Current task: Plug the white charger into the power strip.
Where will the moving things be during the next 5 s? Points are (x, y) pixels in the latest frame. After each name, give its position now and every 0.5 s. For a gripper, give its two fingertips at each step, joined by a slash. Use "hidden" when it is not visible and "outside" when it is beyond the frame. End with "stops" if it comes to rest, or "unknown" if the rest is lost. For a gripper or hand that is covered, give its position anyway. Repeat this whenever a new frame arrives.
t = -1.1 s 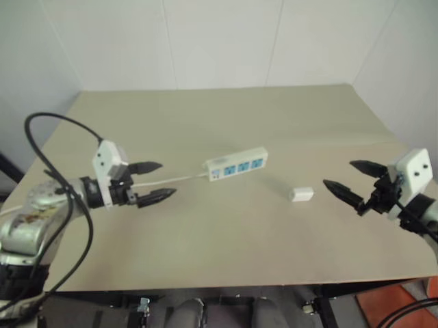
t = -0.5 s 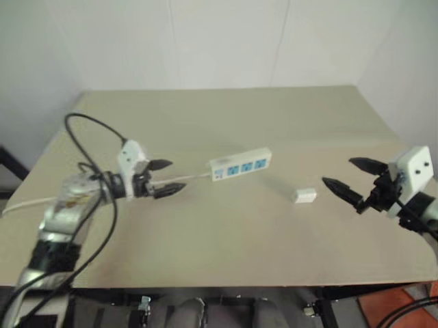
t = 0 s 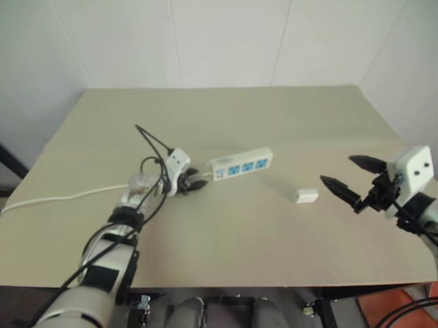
white power strip with blue sockets: (241, 164) (233, 156) (235, 193) (232, 197) (232, 197) (234, 198) (244, 210) (245, 215) (245, 219) stops
white charger: (307, 196) (305, 195) (300, 194) (302, 195) (303, 195) (304, 195) (306, 196) (303, 195) (300, 194) (297, 192) (284, 189)
left gripper: (199, 171)/(208, 182) (203, 176)/(206, 178) (194, 200)/(197, 205) (196, 194)/(200, 209) (207, 180)/(212, 205) (211, 189)/(218, 213) (219, 197)/(224, 221) (220, 201)/(224, 226) (221, 204)/(224, 231) stops
right gripper: (348, 157)/(320, 176) (350, 159)/(321, 178) (348, 159)/(320, 176) (343, 157)/(315, 175) (343, 156)/(315, 174) (339, 155)/(312, 174) (331, 154)/(307, 174) (308, 168)/(299, 190) (290, 180)/(293, 203) (288, 184)/(293, 204) (278, 185)/(278, 198)

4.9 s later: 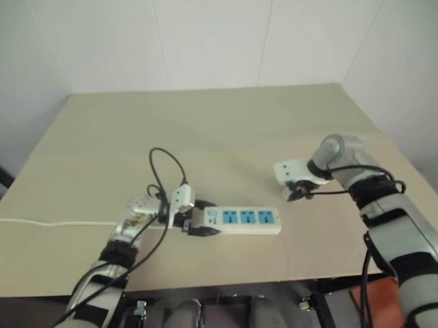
white charger: (293, 191) (250, 179) (227, 192) (224, 201) (225, 204) (229, 207) (236, 208) (232, 210) stops
left gripper: (218, 206)/(221, 232) (217, 206)/(221, 232) (217, 206)/(221, 232) (217, 207)/(220, 232) (217, 207)/(221, 233) (219, 208)/(223, 234) (221, 209)/(224, 235) (217, 211)/(222, 236) (216, 212)/(220, 237) (207, 206)/(208, 232) (177, 195)/(177, 228)
right gripper: (286, 188)/(287, 201) (244, 174)/(241, 184) (220, 186)/(217, 196) (218, 195)/(214, 205) (218, 199)/(216, 208) (223, 201)/(220, 212) (229, 202)/(227, 214) (226, 204)/(222, 216) (232, 200)/(229, 221) (235, 199)/(233, 224) (306, 190)/(298, 218)

